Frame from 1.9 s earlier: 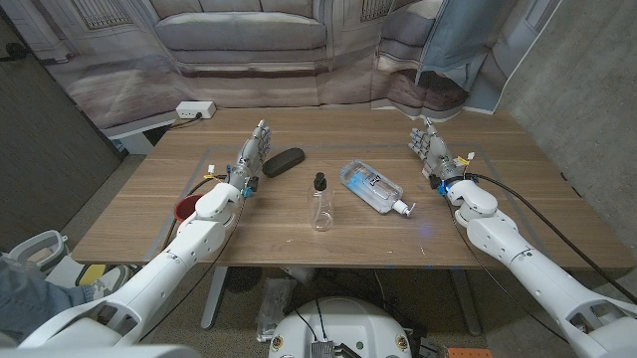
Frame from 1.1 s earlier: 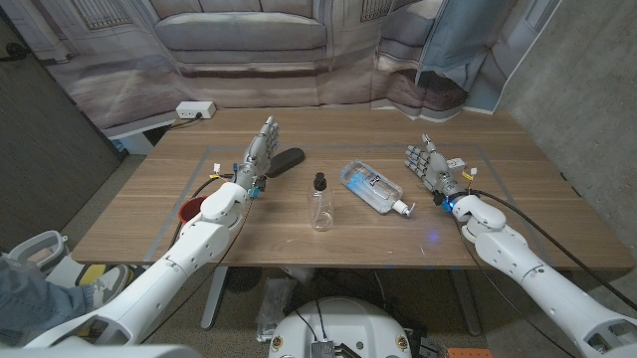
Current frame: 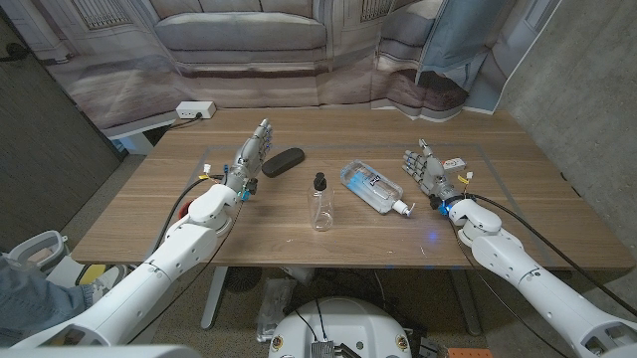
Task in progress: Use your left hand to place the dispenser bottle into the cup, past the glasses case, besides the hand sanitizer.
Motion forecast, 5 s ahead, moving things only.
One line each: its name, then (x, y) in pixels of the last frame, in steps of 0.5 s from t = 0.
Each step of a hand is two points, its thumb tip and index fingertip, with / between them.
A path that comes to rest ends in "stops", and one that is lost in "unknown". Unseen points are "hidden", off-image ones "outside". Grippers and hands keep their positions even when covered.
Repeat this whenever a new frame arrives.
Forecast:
left robot hand: (266, 119)/(271, 125) (264, 119)/(269, 125) (265, 121)/(270, 126) (264, 121)/(269, 126) (263, 121)/(268, 125) (264, 123)/(268, 127) (266, 125)/(270, 127) (268, 129)/(270, 129) (272, 134)/(272, 130) (277, 139)/(274, 131) (282, 144)/(277, 132)
right robot hand: (421, 139)/(405, 151) (419, 137)/(403, 149) (419, 131)/(403, 143) (420, 131)/(405, 142) (421, 132)/(405, 143) (421, 130)/(405, 141) (421, 127)/(405, 138) (420, 126)/(403, 137) (418, 125)/(402, 135) stops

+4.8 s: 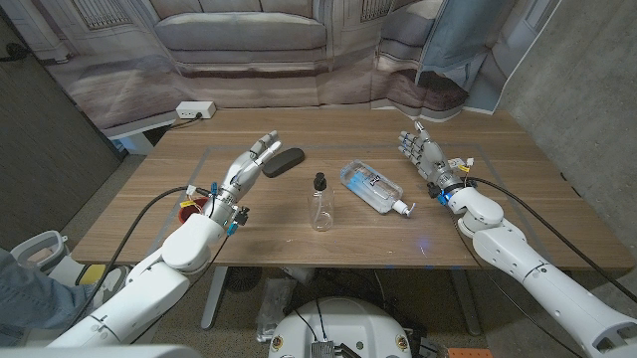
left robot hand: (280, 142)/(276, 132) (286, 146)/(279, 132) (291, 149)/(283, 132) (301, 154)/(291, 134) (310, 158)/(299, 136) (314, 164)/(301, 138) (318, 169)/(303, 141) (322, 174)/(304, 145) (324, 176)/(306, 147) (326, 179)/(306, 150) (330, 182)/(310, 153)

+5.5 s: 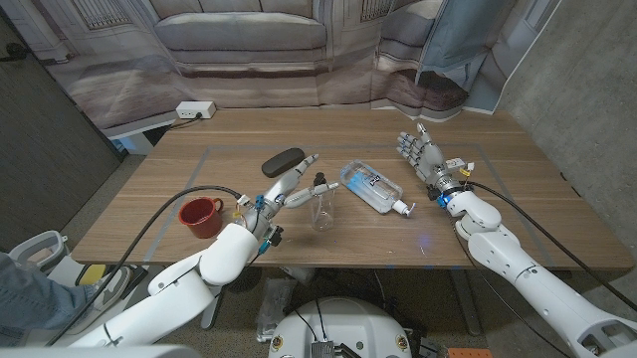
left robot hand: (338, 185)/(317, 156) (340, 186)/(320, 158) (342, 187)/(322, 160) (343, 188)/(323, 162) (343, 188)/(322, 163) (343, 186)/(323, 163) (343, 186)/(325, 165) (342, 188)/(326, 168) (340, 190)/(328, 171) (340, 191)/(330, 172) (340, 191)/(332, 175)

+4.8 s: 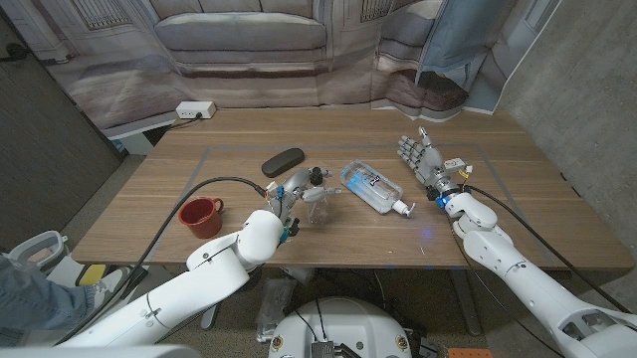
clear dispenser bottle with black pump: (317, 198) (317, 198) (316, 198) (316, 198) (311, 198) (305, 198) (300, 197) (295, 193) (291, 190) (285, 187) (278, 184)
left robot hand: (340, 191)/(331, 173) (339, 190)/(333, 178) (338, 190)/(333, 178) (338, 190)/(333, 178) (335, 188)/(331, 177) (329, 181)/(331, 171) (323, 174)/(329, 166) (318, 170)/(324, 161) (314, 165)/(320, 156) (309, 160)/(316, 151) (304, 157)/(311, 148)

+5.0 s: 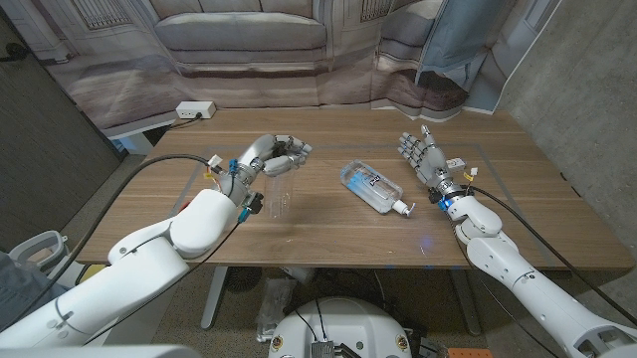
clear dispenser bottle with black pump: (278, 184) (270, 184) (261, 184) (252, 182) (239, 182) (228, 181) (217, 182) (202, 185) (192, 185) (183, 185) (173, 184)
left robot hand: (304, 157)/(311, 148) (297, 156)/(303, 147) (288, 155)/(295, 145) (279, 153)/(286, 143) (265, 150)/(271, 140) (251, 148)/(258, 137) (239, 148)/(245, 136) (224, 150)/(231, 138) (212, 151)/(218, 140) (202, 149)/(208, 139) (193, 148)/(199, 137)
right robot hand: (423, 125)/(403, 133) (423, 125)/(403, 133) (423, 126)/(403, 133) (424, 125)/(404, 133) (423, 125)/(403, 133) (421, 124)/(401, 132) (419, 124)/(400, 132) (416, 124)/(396, 132) (411, 123)/(391, 132) (407, 122)/(388, 131) (404, 121)/(385, 130)

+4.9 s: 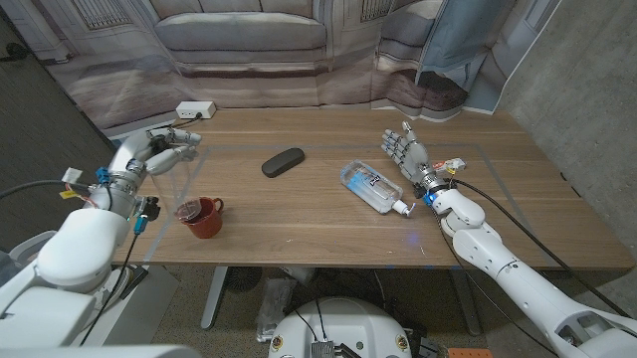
clear dispenser bottle with black pump: (175, 184) (167, 183) (158, 182) (157, 179) (164, 176) (170, 173) (176, 174) (180, 176) (184, 179) (190, 183) (186, 186)
left robot hand: (195, 148)/(201, 137) (187, 148)/(193, 137) (179, 147)/(185, 136) (178, 145)/(184, 136) (184, 144)/(190, 134) (190, 142)/(196, 133) (194, 142)/(200, 133) (196, 144)/(204, 135) (199, 145)/(207, 136) (205, 150)/(212, 142) (201, 154)/(208, 146)

